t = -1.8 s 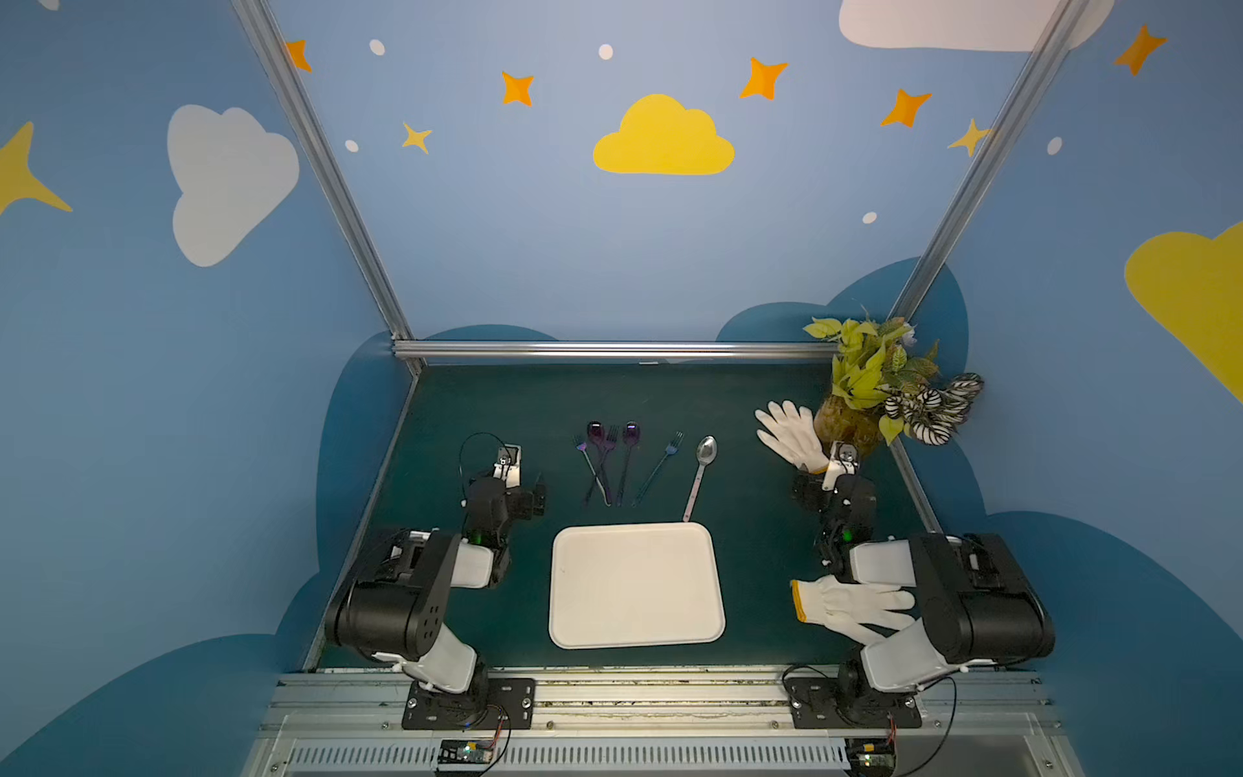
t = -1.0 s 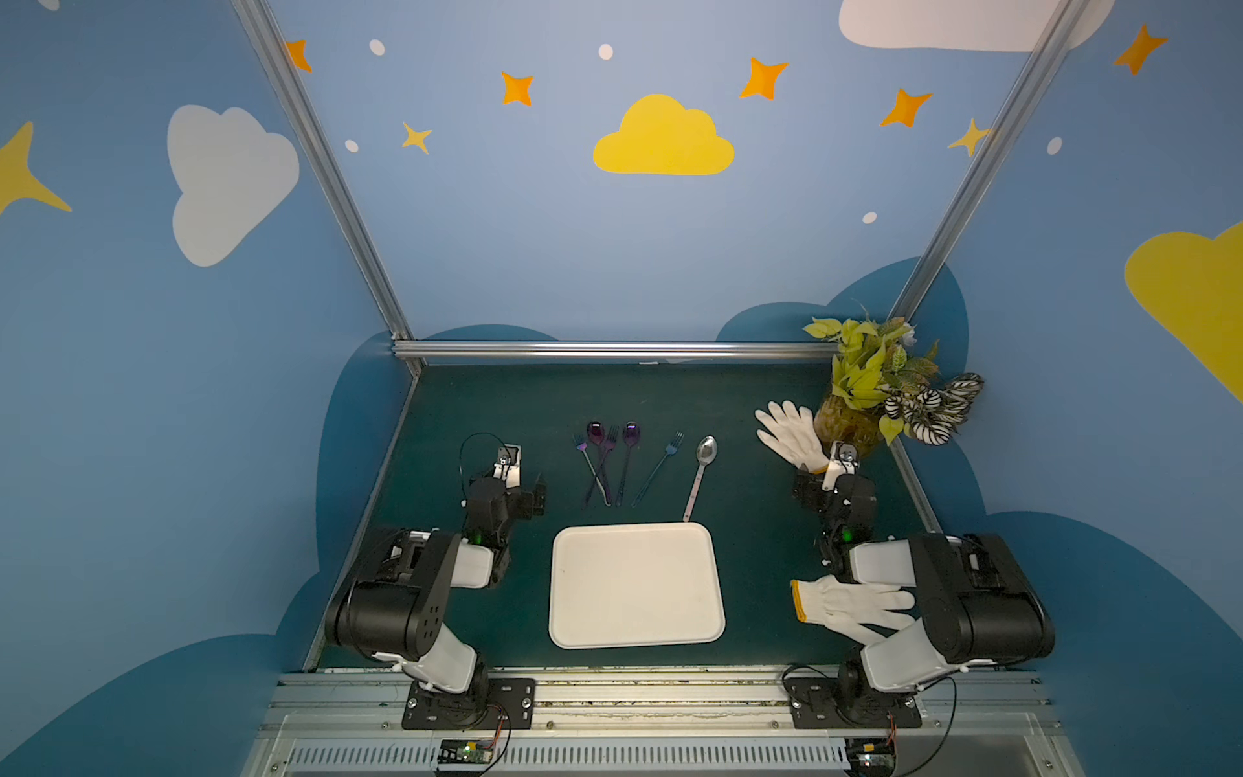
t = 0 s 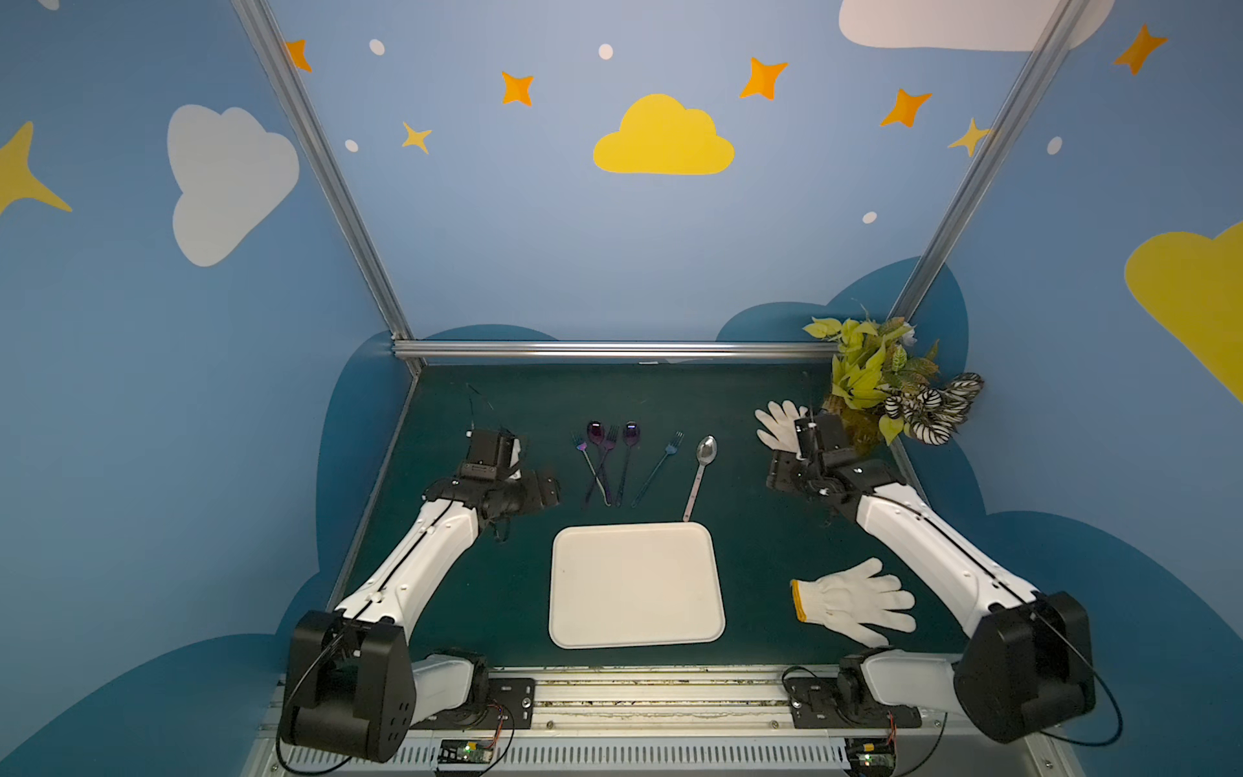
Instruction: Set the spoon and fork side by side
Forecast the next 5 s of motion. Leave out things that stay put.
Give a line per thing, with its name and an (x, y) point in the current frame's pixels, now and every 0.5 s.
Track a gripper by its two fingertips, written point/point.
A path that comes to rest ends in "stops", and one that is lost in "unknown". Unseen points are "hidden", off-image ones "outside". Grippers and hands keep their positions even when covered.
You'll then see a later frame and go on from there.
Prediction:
blue fork: (660, 464) (660, 464) (660, 464) (660, 464) (660, 464) (658, 462) (600, 535) (563, 575) stops
robot's left gripper: (514, 502)/(558, 489) (540, 550)/(586, 542) (541, 561)/(586, 556) (542, 557)/(587, 554) (542, 557)/(587, 554) (524, 551)/(571, 545) (499, 549)/(545, 533) stops
robot's right gripper: (771, 469)/(805, 476) (660, 464)/(686, 471) (646, 461)/(663, 469) (650, 465)/(663, 472) (658, 467)/(659, 467) (656, 461)/(657, 461) (593, 539)/(594, 539) (560, 566)/(561, 567) (567, 577)/(568, 577) stops

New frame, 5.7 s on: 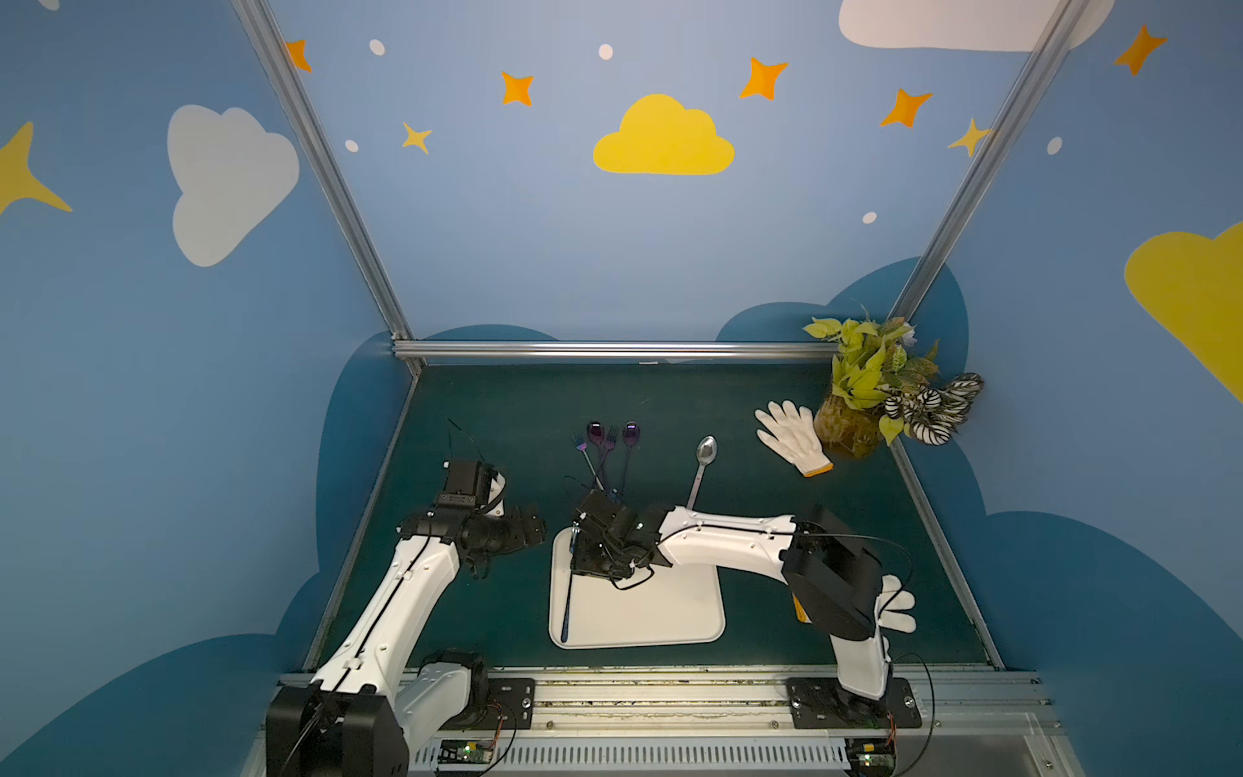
silver spoon with pink handle: (699, 476) (699, 476) (699, 476) (699, 476) (699, 476) (701, 477) (689, 490) (669, 510) (649, 530) (600, 572) (589, 581)
robot's left gripper: (498, 544)/(544, 527) (498, 544)/(544, 527) (499, 544)/(545, 527) (502, 544)/(546, 527) (507, 544)/(551, 527) (516, 543)/(558, 529) (528, 518)/(569, 523) (532, 517)/(572, 532) (510, 512)/(556, 519) (496, 517)/(544, 521) (498, 516)/(547, 521)
robot's right gripper: (570, 566)/(590, 569) (556, 563)/(580, 566) (555, 563)/(574, 563) (650, 515)/(673, 521) (691, 483)/(710, 489) (693, 479)/(707, 484) (698, 482)/(702, 484) (701, 477)/(706, 478) (643, 528)/(648, 527) (586, 583)/(592, 583) (584, 584)/(589, 584)

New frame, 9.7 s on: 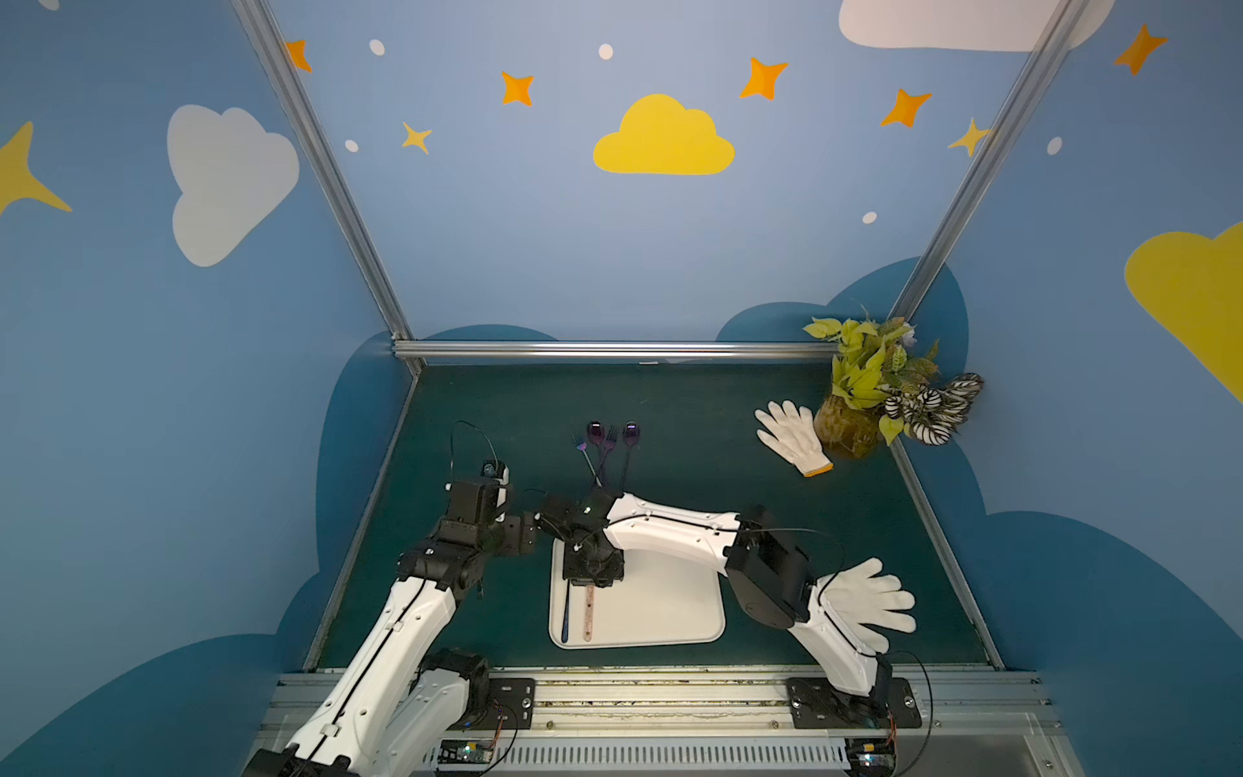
robot's left gripper: (480, 517)/(531, 519) (492, 518)/(542, 519) (539, 505)/(585, 497) (592, 461)/(623, 464) (601, 457)/(620, 463) (596, 462)/(607, 466) (604, 461)/(604, 461) (608, 448)/(608, 448) (609, 453)/(627, 459) (607, 445)/(618, 450) (608, 453)/(615, 456)
robot's right gripper: (583, 586)/(595, 586) (577, 577)/(607, 575) (695, 509)/(723, 513) (739, 521)/(766, 528) (743, 524)/(768, 532) (741, 527)/(765, 535) stops

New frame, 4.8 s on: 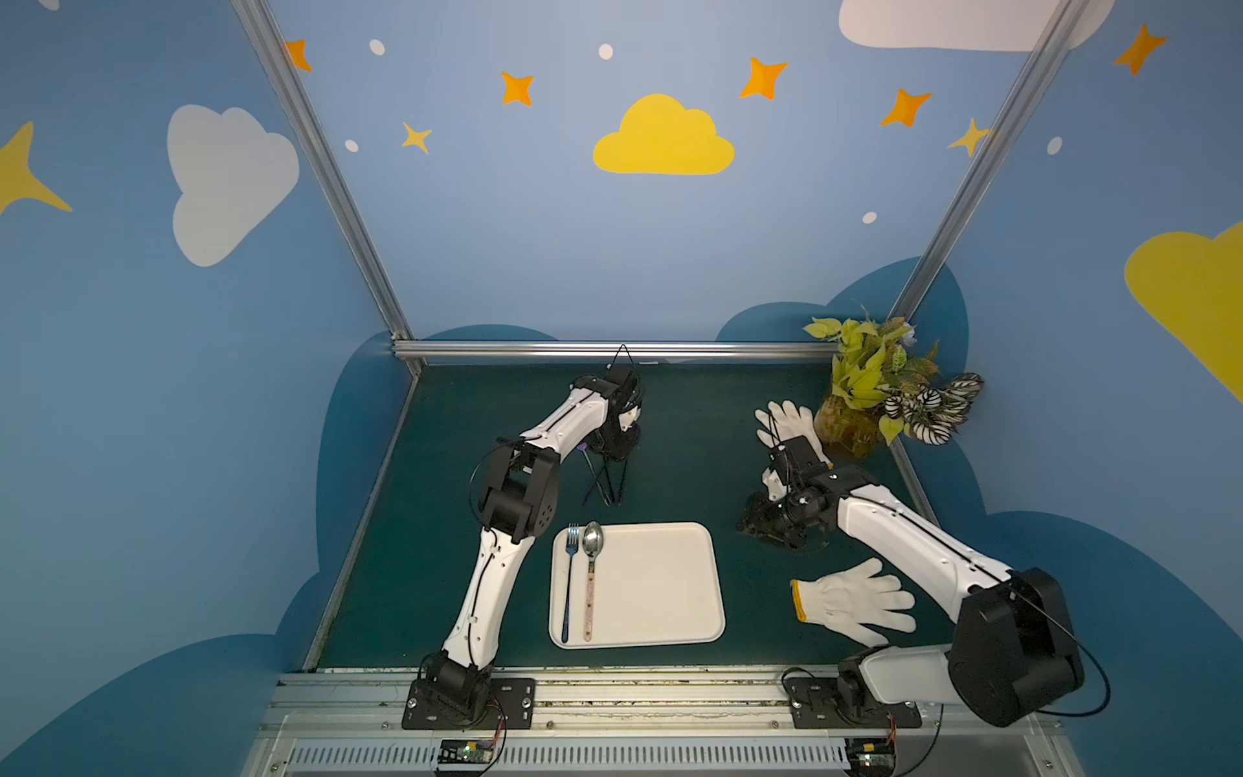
dark purple fork: (602, 466) (603, 458) (604, 450) (608, 503) (619, 571) (624, 582) stops
robot's left gripper: (607, 452)/(618, 457) (609, 454)/(610, 454) (614, 439)/(615, 439) (610, 466)/(611, 466) (614, 558)/(615, 558) (625, 553)/(626, 553) (622, 556)/(623, 556) (619, 559)/(621, 559) (614, 564)/(619, 564) (605, 560)/(632, 559) (603, 466)/(632, 463)
robot's right gripper: (736, 529)/(757, 538) (737, 529)/(758, 538) (738, 528)/(759, 537) (746, 523)/(768, 532) (745, 539)/(768, 546) (747, 546)/(768, 553) stops

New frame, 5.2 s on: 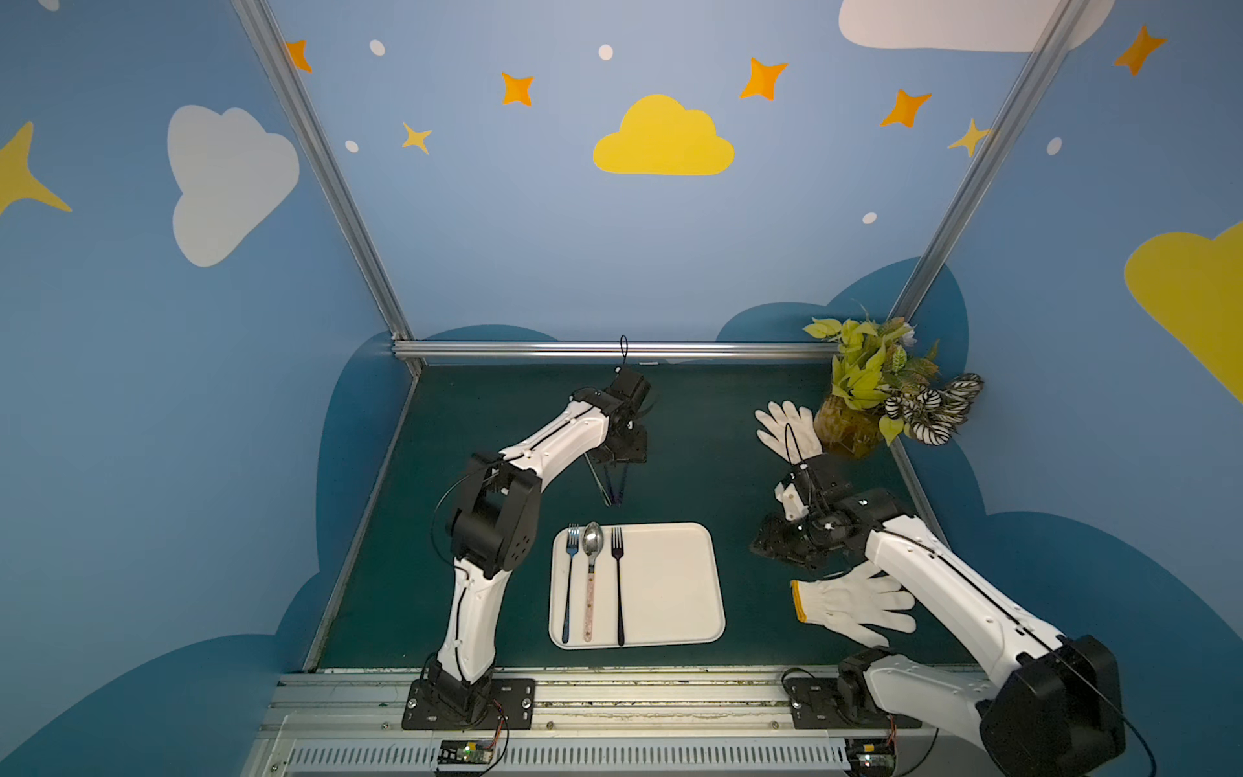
dark purple spoon: (627, 458) (627, 458) (627, 458) (629, 456) (639, 469) (644, 551) (638, 580) stops
robot's left gripper: (610, 454)/(636, 453) (619, 452)/(639, 452) (621, 457)/(627, 457) (629, 451)/(629, 451) (638, 449)/(638, 449) (636, 554)/(637, 554) (639, 569)/(639, 569) (636, 568)/(637, 568) (636, 572)/(639, 572) (633, 573)/(646, 572) (637, 553)/(658, 550)

